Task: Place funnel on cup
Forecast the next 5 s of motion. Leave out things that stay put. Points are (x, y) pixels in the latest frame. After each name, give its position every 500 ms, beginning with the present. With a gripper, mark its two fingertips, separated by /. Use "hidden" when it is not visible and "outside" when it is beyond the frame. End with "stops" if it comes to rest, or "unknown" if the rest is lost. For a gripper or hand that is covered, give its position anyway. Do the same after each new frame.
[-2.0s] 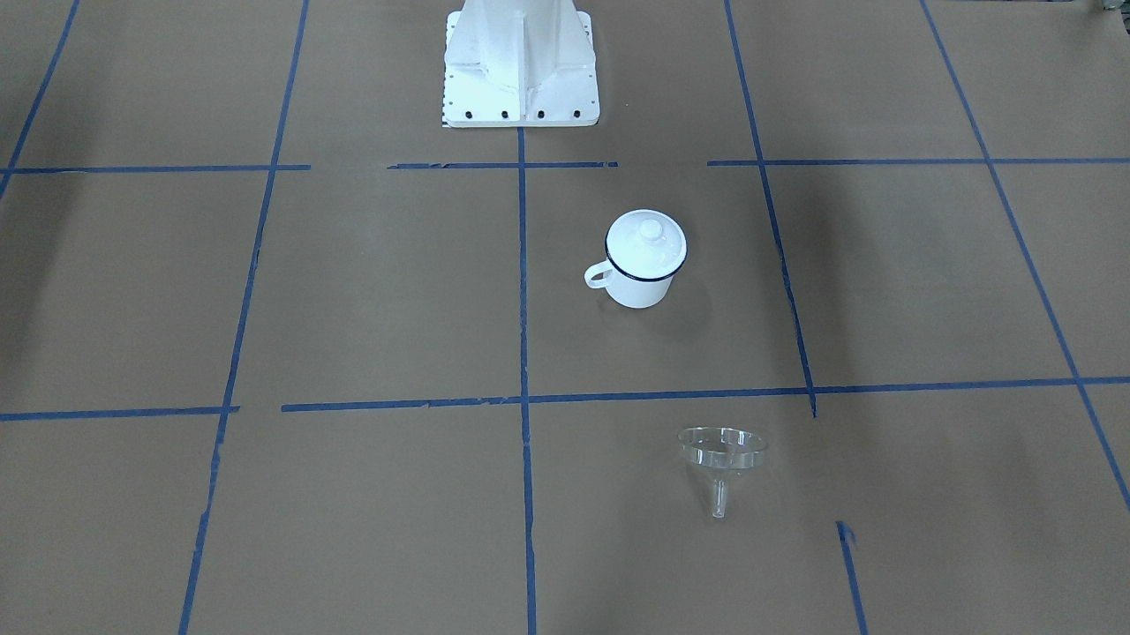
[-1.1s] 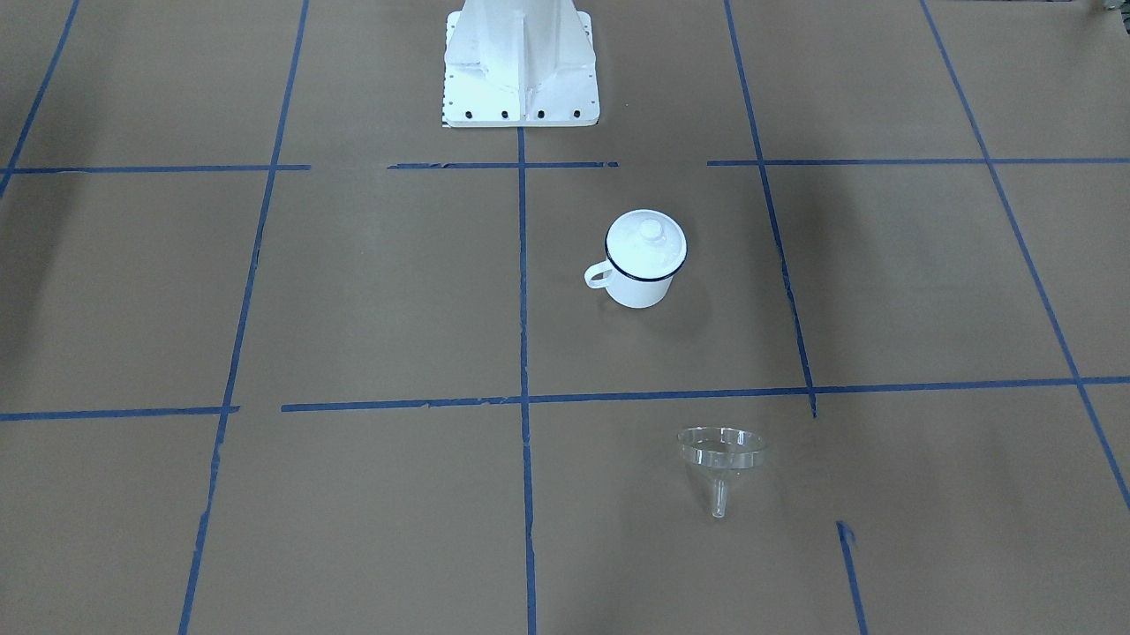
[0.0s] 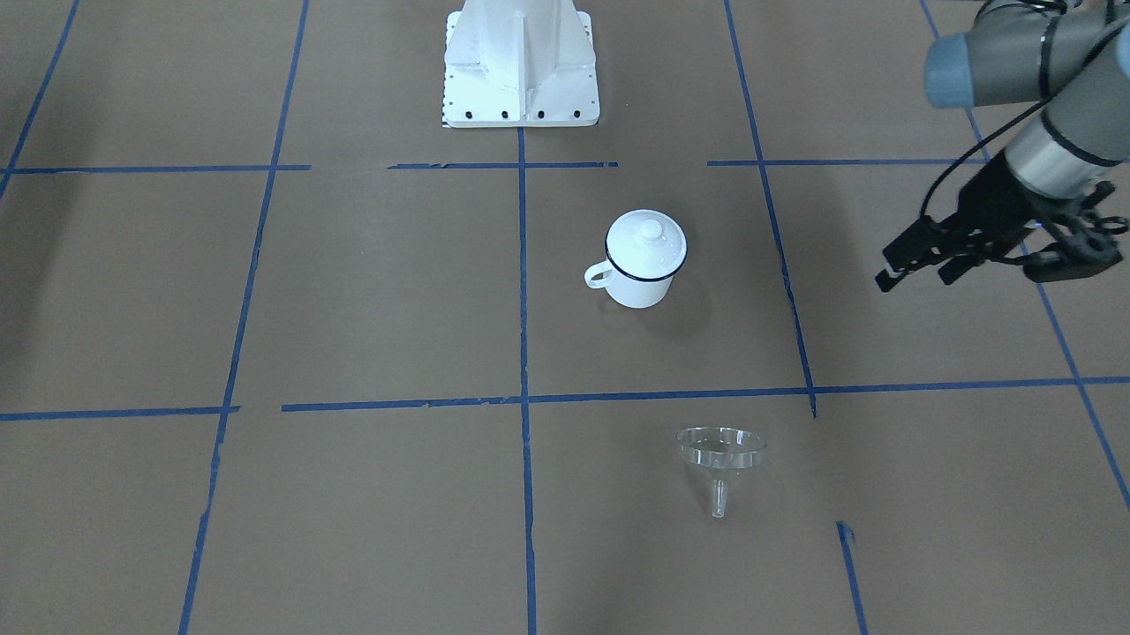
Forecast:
white round lid: (646, 242) (646, 242) (646, 242) (646, 242) (646, 242) (648, 239) (679, 234) (732, 233) (729, 254) (731, 262) (737, 261)
robot's left gripper: (934, 281)/(877, 287) (785, 254)/(726, 273) (721, 229)/(661, 249) (693, 225)/(634, 243) (679, 227)/(628, 243) (662, 231)/(639, 237) (685, 217)/(662, 224) (766, 214)/(743, 222) (745, 247)/(727, 255) stops

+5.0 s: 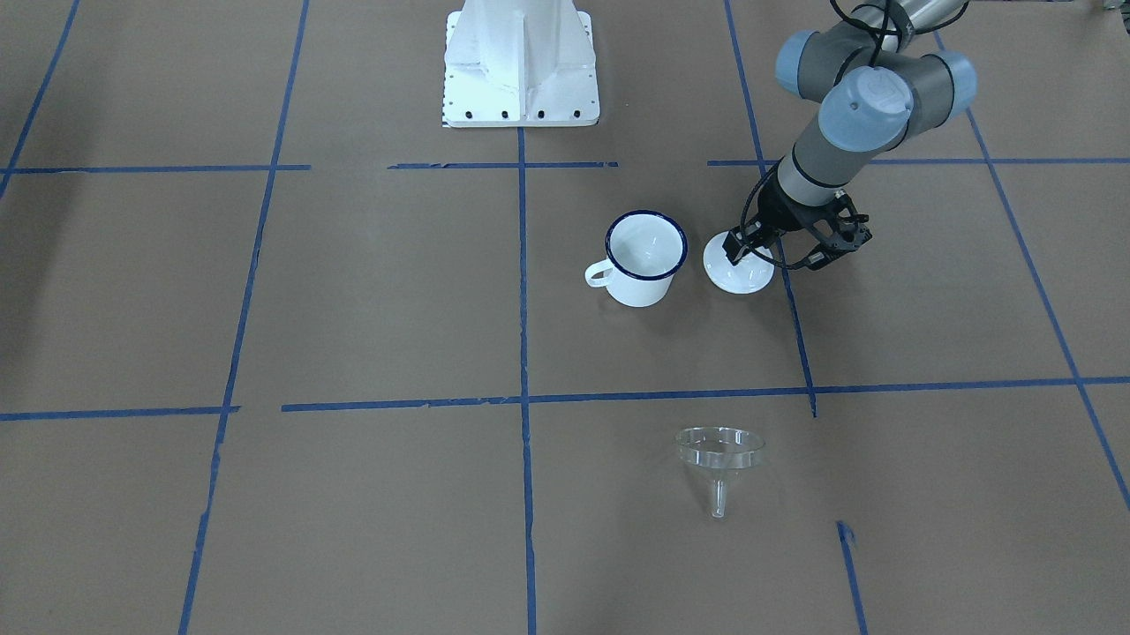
robot's left gripper: (755, 249)/(734, 260) (784, 257)/(745, 291) (766, 325)/(760, 370) (750, 405)/(778, 453) (749, 442)/(784, 490) (742, 446)/(775, 494) (741, 449)/(771, 495) (742, 459)/(765, 494) (745, 467)/(761, 492) (747, 472)/(759, 491) (751, 481)/(752, 482)

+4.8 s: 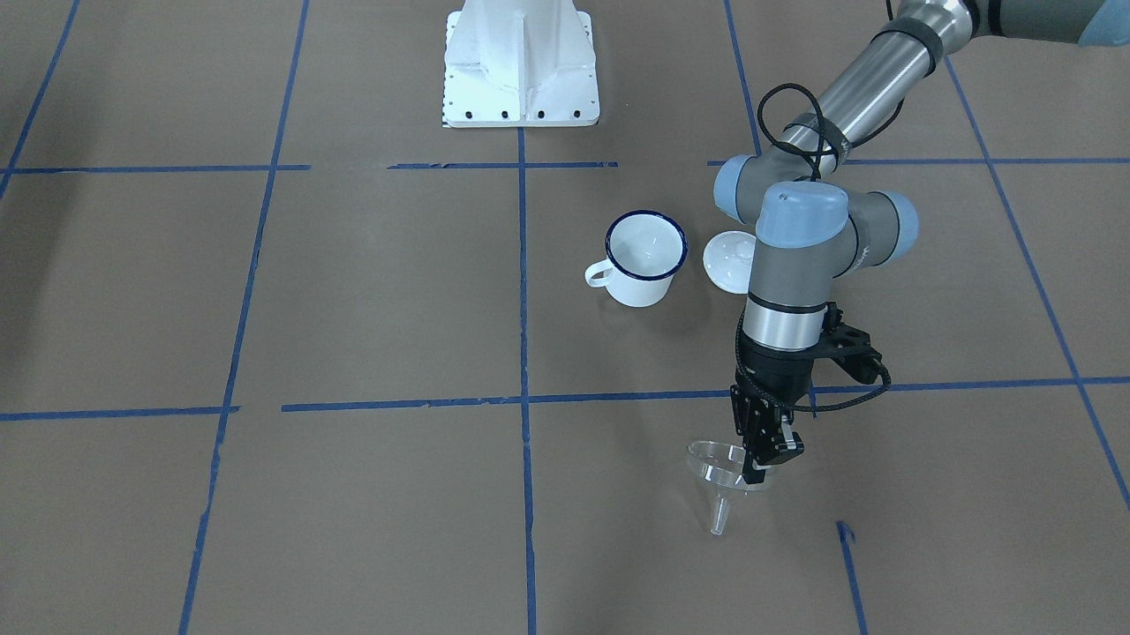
clear funnel: (727, 476) (724, 454) (720, 429) (709, 347) (686, 270) (672, 227) (661, 210) (654, 231) (646, 242) stops
robot's left gripper: (750, 477)/(756, 487) (750, 479)/(751, 480) (740, 446)/(740, 447) (728, 370)/(728, 372) (688, 287)/(688, 289) (667, 230)/(667, 231) (661, 231)/(661, 232) (651, 254)/(651, 255) (646, 239)/(638, 262) (659, 227)/(639, 263) (720, 198)/(685, 224)

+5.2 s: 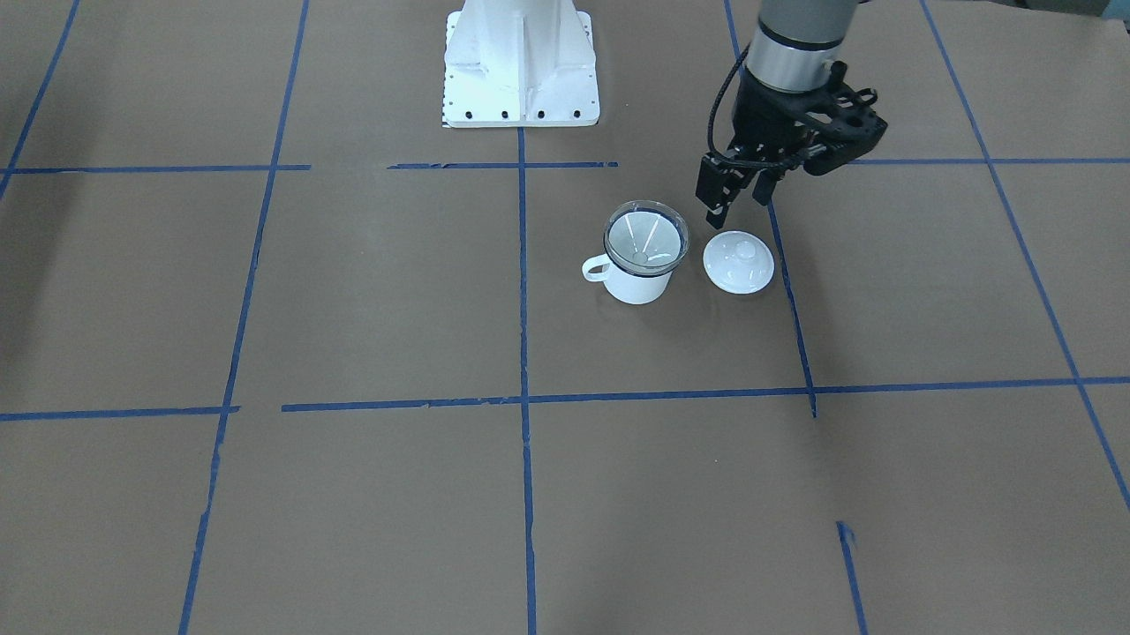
robot's left gripper: (754, 205)/(713, 226) (905, 233)/(844, 244) (1084, 235)/(1018, 235) outside outside outside outside outside outside stops

